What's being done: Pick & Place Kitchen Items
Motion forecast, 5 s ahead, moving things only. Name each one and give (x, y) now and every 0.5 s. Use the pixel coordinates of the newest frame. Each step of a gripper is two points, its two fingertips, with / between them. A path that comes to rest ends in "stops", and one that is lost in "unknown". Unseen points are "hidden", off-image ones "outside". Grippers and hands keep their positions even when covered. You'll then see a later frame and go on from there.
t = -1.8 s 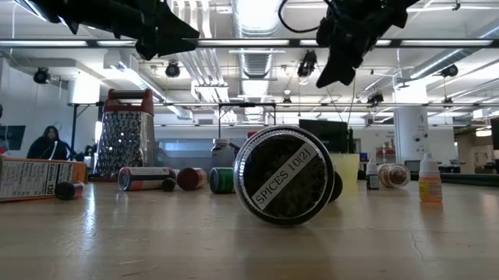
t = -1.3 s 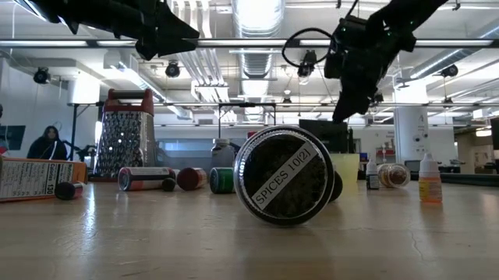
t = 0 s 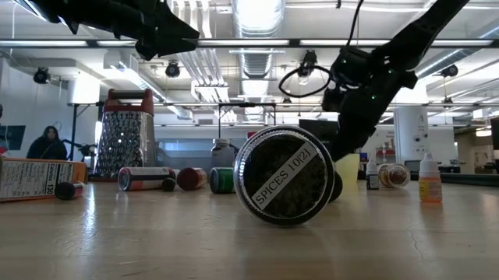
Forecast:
robot's right gripper: (330, 159)/(330, 162) (330, 169)/(330, 171) (329, 169)/(329, 170) (321, 160)/(321, 161) (307, 114)/(306, 115) (302, 125)/(303, 125) (295, 144)/(296, 145) (297, 151)/(298, 151) (298, 163)/(300, 163) stops

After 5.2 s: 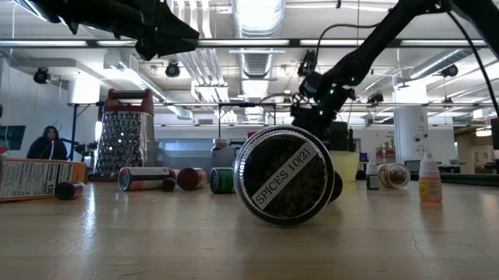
robot's right gripper: (295, 153)/(298, 154) (297, 117)/(298, 117) (311, 87)/(311, 87) (345, 91)/(345, 92) (334, 80)/(334, 80) (329, 73)/(329, 73) (342, 69)/(340, 74) (357, 70)/(355, 73) (352, 67)/(350, 71) (368, 78)/(363, 83) (368, 87)/(362, 92)

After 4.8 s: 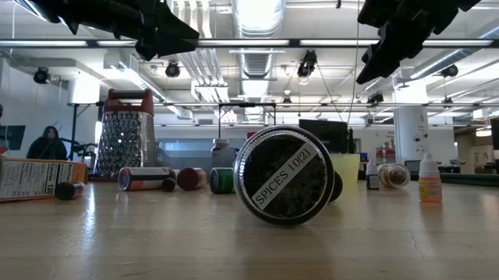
small clear jar of brown spice: (394, 176) (394, 176) (394, 176) (394, 176) (394, 176) (394, 176) (394, 176) (395, 176) (399, 176) (405, 176) (405, 175)
robot's right gripper: (365, 77)/(360, 83) (372, 111)/(367, 114) (374, 124)/(379, 129) (373, 119)/(385, 128) (356, 132)/(379, 136) (359, 151)/(388, 152) (375, 167)/(401, 165) (377, 180)/(406, 177) (379, 174)/(405, 171) (396, 185)/(427, 179) (402, 192)/(426, 187)

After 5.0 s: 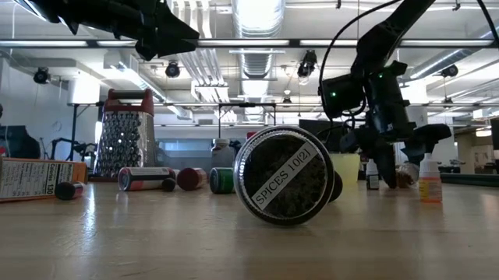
small clear jar of brown spice: (405, 175) (402, 171) (352, 139) (307, 110) (285, 99) (261, 66) (249, 26) hidden hidden (249, 7) (249, 10)
robot's left gripper: (196, 49)/(200, 37) (196, 49)/(200, 37) (196, 49)/(200, 37) (195, 49)/(200, 37) (195, 49)/(200, 37) (196, 49)/(200, 37) (199, 48)/(204, 33) outside outside (239, 4)/outside (246, 13)/outside
robot's right gripper: (402, 192)/(426, 187) (397, 180)/(415, 179) (361, 146)/(373, 150) (304, 103)/(305, 108) (288, 100)/(287, 106) (259, 67)/(258, 76) (250, 11)/(249, 21) outside outside (248, 5)/(246, 16) (248, 7)/(246, 17)

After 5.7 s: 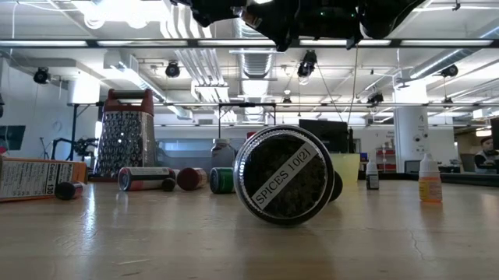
small clear jar of brown spice: (249, 13) (233, 37) (214, 67) (199, 94) (198, 116) (195, 125) (190, 132) (188, 135) (197, 151) (202, 166) (202, 169)
robot's left gripper: (246, 13)/(245, 3) (239, 24)/(240, 15) (210, 69)/(213, 65) (192, 93)/(197, 90) (194, 117)/(199, 115) (193, 119)/(199, 117) (186, 130)/(192, 129) (184, 133)/(190, 132) (193, 150)/(200, 149) (197, 164)/(205, 163) (193, 164)/(205, 163)
robot's right gripper: (247, 12)/(246, 22) (266, 31)/(264, 49) (305, 63)/(304, 77) (313, 84)/(318, 95) (314, 86)/(319, 94) stops

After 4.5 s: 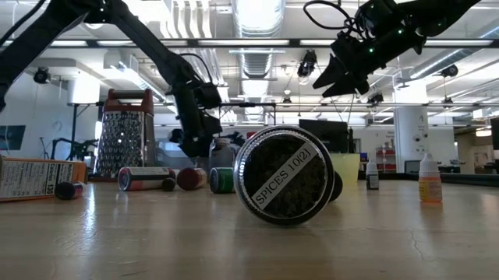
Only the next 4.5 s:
robot's left gripper: (197, 164)/(205, 163) (193, 164)/(205, 163) (188, 128)/(199, 125) (219, 70)/(227, 63) (215, 55)/(220, 45) (208, 60)/(211, 50) (204, 72)/(207, 63) (204, 74)/(206, 65) stops
robot's right gripper: (313, 88)/(322, 96) (314, 89)/(321, 96) (315, 90)/(321, 95) (312, 84)/(318, 90) (305, 65)/(311, 75) (344, 71)/(346, 76) (370, 101)/(369, 106) (377, 127)/(371, 129) (374, 155)/(369, 155) (377, 170)/(371, 168)

